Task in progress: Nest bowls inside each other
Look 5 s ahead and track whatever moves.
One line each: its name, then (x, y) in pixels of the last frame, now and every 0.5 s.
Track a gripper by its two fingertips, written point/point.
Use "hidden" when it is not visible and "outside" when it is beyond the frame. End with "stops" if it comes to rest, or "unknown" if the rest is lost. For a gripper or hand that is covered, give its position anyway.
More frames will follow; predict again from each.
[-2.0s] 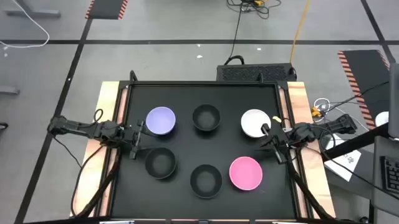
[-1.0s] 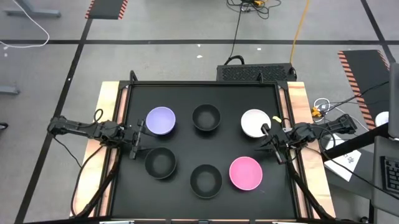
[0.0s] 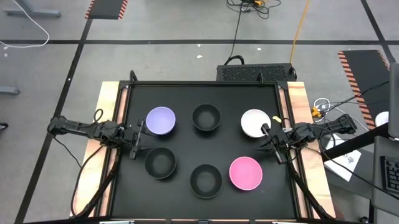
right gripper: (254, 150)/(258, 147) (254, 150)/(258, 147) (254, 150)/(258, 147) (254, 150)/(258, 147) (254, 150)/(258, 147) (255, 150)/(258, 147) (256, 149)/(258, 146) (257, 148)/(258, 146) (257, 145)/(256, 142) (257, 134)/(257, 130) (260, 121)/(263, 115)

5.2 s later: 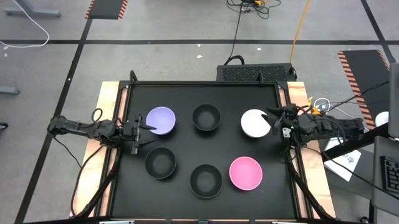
white bowl: (256, 123) (256, 123) (256, 123) (256, 123) (256, 123) (255, 123) (253, 125) (250, 128) (246, 125) (239, 120) (234, 125)
right gripper: (261, 115)/(266, 109) (262, 116)/(269, 111) (264, 118)/(272, 114) (265, 120)/(273, 116) (264, 120)/(273, 116) (263, 119)/(270, 115) (262, 118)/(266, 116) (259, 119)/(262, 117) (255, 116)/(257, 114) (246, 110)/(249, 108) (237, 113)/(240, 111)

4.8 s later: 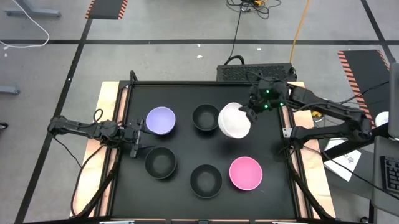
white bowl: (234, 121) (232, 132) (229, 131) (219, 118) (213, 111) (212, 113) (210, 115) (209, 118) (209, 123) (204, 126) (204, 126)
black bowl: (206, 118) (206, 118) (206, 118) (206, 118) (206, 118) (207, 118) (208, 119) (209, 120) (209, 125) (205, 129) (205, 129)
right gripper: (239, 109)/(241, 107) (235, 119)/(237, 116) (231, 118)/(233, 115) (223, 106)/(226, 104) (219, 100)/(221, 99) (217, 102)/(219, 101) (214, 104)/(217, 103) (213, 107)/(215, 106) (212, 112)/(215, 111) (208, 115)/(210, 114) (208, 115)/(211, 114)

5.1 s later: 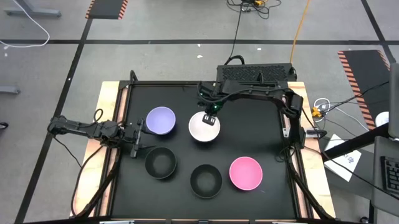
white bowl: (204, 126) (203, 133) (204, 134) stops
black bowl: (204, 129) (203, 137) stops
right gripper: (208, 115)/(211, 114) (207, 121)/(209, 120) (208, 123)/(211, 121) (208, 126)/(211, 119) (206, 121)/(210, 112) (206, 122)/(210, 113) (209, 122)/(212, 113) (212, 122)/(213, 113) (214, 121)/(215, 114) (239, 118)/(240, 112) (247, 123)/(248, 118)

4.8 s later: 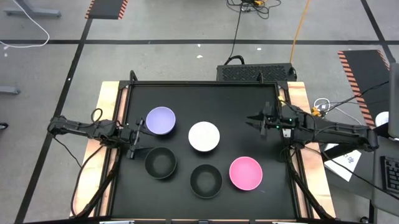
left gripper: (156, 136)/(153, 147) (156, 134)/(153, 146) (156, 130)/(153, 142) (155, 124)/(153, 136) (153, 116)/(155, 126) (161, 117)/(164, 126) (166, 119)/(169, 128) (160, 121)/(163, 130) (153, 122)/(156, 129) (152, 123)/(154, 127) (152, 123)/(153, 126)

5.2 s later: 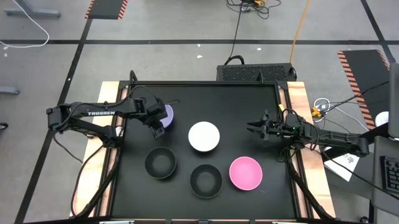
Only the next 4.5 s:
purple bowl: (158, 116) (161, 114) (171, 109) (190, 112) (201, 124) (204, 135) (206, 139) stops
left gripper: (152, 123)/(153, 125) (155, 121)/(156, 123) (163, 117)/(164, 120) (179, 122)/(180, 124) (190, 133)/(190, 136) (193, 142)/(192, 145) (194, 145)/(193, 149) (196, 141)/(194, 151) (197, 139)/(194, 150) (197, 137)/(195, 149)

